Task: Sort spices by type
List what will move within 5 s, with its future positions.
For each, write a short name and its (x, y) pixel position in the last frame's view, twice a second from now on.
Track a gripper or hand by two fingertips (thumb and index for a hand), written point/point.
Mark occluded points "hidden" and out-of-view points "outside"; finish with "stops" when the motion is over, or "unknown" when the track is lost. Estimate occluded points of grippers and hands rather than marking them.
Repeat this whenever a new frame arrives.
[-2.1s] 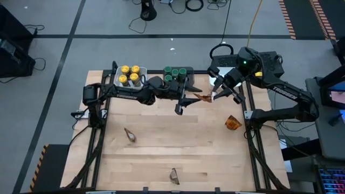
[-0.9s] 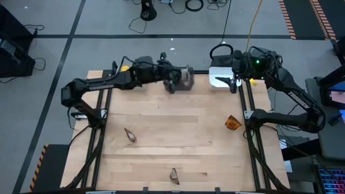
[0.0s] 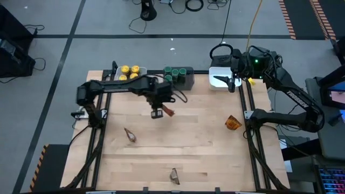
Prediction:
orange spice packet: (168, 110) (172, 112) (169, 117) (168, 117) (168, 117) (168, 117) (168, 117) (179, 110) (197, 93) (209, 83) (216, 78)
robot's left gripper: (160, 106)/(160, 106) (164, 110)/(164, 110) (163, 109)/(163, 111) (163, 108)/(163, 112) (168, 106)/(166, 112) (167, 110)/(166, 116) (166, 112)/(164, 117) (172, 107)/(172, 107) (192, 92)/(192, 92) (209, 76)/(209, 76) (213, 72)/(213, 72)
robot's right gripper: (214, 76)/(215, 65) (214, 79)/(216, 68) (215, 80)/(216, 69) (215, 80)/(216, 69) (215, 80)/(216, 70) (215, 81)/(216, 71) (215, 81)/(216, 71) (215, 82)/(217, 72) (219, 81)/(221, 70) stops

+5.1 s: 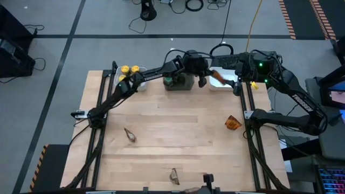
human hand: (198, 190)/(196, 188) (198, 188)/(195, 185) (197, 187)/(194, 183) (197, 185)/(193, 181) (198, 183)/(192, 179) (199, 182)/(191, 177) (198, 185)/(187, 182) (196, 189)/(182, 190) outside outside outside
robot's left gripper: (213, 73)/(213, 73) (212, 69)/(212, 69) (210, 69)/(210, 69) (209, 69)/(209, 69) (209, 69)/(209, 70) (209, 69)/(209, 70) (211, 67)/(211, 68) (202, 55)/(202, 56) (174, 70)/(174, 70) (157, 73)/(157, 74) (157, 74)/(157, 74)
robot's right gripper: (220, 80)/(222, 69) (220, 80)/(222, 69) (220, 80)/(222, 69) (220, 80)/(222, 69) (218, 81)/(221, 70) (219, 81)/(221, 71) (219, 81)/(221, 71) (220, 76)/(223, 68) (218, 78)/(220, 75) (221, 79)/(221, 79) (221, 79)/(221, 79)

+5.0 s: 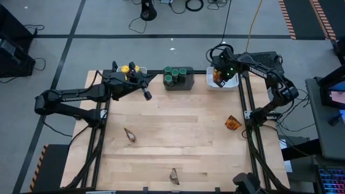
robot's left gripper: (157, 74)/(157, 74) (157, 73)/(157, 73) (157, 73)/(157, 73) (158, 73)/(158, 73) (158, 74)/(158, 74) (157, 82)/(157, 82) (149, 106)/(149, 106) (142, 122)/(142, 123) (144, 135)/(144, 136) (136, 128)/(136, 135) (129, 130)/(127, 138)
robot's right gripper: (221, 79)/(221, 79) (221, 82)/(221, 82) (223, 79)/(223, 79) (222, 70)/(222, 70) (224, 71)/(224, 71) (224, 74)/(224, 74) (214, 76)/(214, 76) (212, 85)/(212, 85) (212, 87)/(212, 87) stops

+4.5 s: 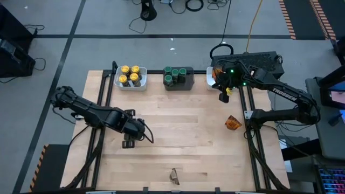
orange spice packet: hidden hidden hidden hidden hidden (161, 124) (187, 101) (209, 82) (218, 77) stops
robot's left gripper: (136, 128)/(136, 135) (129, 130)/(127, 138) (128, 130)/(125, 138) (128, 128)/(125, 135) (128, 131)/(127, 131) (145, 122)/(145, 123) (176, 94)/(176, 94) (202, 76)/(202, 76) (212, 70)/(212, 70) (212, 75)/(212, 75) (210, 73)/(210, 73)
robot's right gripper: (212, 87)/(212, 87) (213, 88)/(213, 88) (213, 89)/(213, 89) (213, 89)/(213, 89) (213, 89)/(213, 89) (214, 89)/(214, 89) (222, 83)/(222, 83) (223, 81)/(223, 81) (224, 77)/(224, 77) stops

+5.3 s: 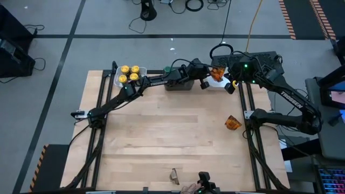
robot's left gripper: (209, 72)/(209, 72) (209, 72)/(209, 72) (209, 72)/(210, 73) (209, 70)/(210, 73) (209, 69)/(210, 72) (198, 72)/(199, 76) (172, 129)/(170, 134) (180, 165)/(177, 169) (181, 170)/(177, 174) stops
robot's right gripper: (224, 75)/(224, 75) (224, 75)/(224, 75) (224, 75)/(224, 75) (224, 76)/(224, 76) (224, 76)/(224, 76) (224, 76)/(224, 76) (222, 79)/(222, 79) (221, 80)/(221, 80) (220, 83)/(220, 83) stops

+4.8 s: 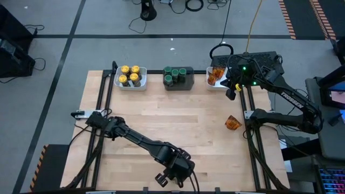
silver-backed spice packet: (174, 176) (174, 176) (175, 174) hidden hidden (200, 96) (194, 109) stops
robot's left gripper: (178, 173)/(175, 176) (178, 173)/(175, 176) (177, 172)/(177, 172) (186, 147)/(186, 147) (192, 104)/(192, 104) (199, 91)/(199, 91) (195, 104)/(195, 104) (194, 108)/(194, 108) (199, 105)/(197, 108) (201, 99)/(197, 107) (201, 94)/(206, 100)

